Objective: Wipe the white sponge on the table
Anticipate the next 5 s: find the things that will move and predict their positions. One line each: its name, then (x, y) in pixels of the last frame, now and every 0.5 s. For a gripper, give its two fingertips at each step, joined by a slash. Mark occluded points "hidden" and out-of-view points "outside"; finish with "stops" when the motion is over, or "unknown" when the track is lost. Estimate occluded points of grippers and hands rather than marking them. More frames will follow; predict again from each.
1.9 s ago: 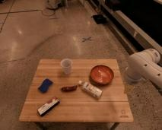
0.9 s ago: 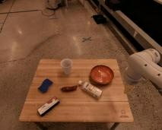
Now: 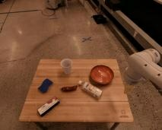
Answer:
robot's right gripper: (124, 93)/(120, 78) (124, 93)/(120, 78) (111, 94)/(106, 80) (94, 92)/(88, 79) (81, 90)/(75, 79) (71, 91)/(64, 81) (64, 93)/(55, 84) (58, 95)/(49, 86) (54, 96)/(44, 88) (54, 96)/(44, 88) (54, 94)/(43, 86)

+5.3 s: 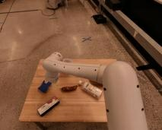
blue sponge: (46, 85) (46, 85) (46, 85) (46, 85) (46, 85) (51, 84) (50, 84) (45, 87) (42, 89) (43, 87) (43, 86)
robot's right gripper: (55, 91)/(44, 83) (54, 89)/(43, 83) (51, 87)/(40, 81) (49, 86)/(38, 81) (47, 85)/(43, 83) (51, 83)/(50, 82) (50, 82)/(49, 81) (43, 84)/(43, 84) (43, 88)/(43, 88) (49, 85)/(48, 85) (44, 83)/(43, 83)

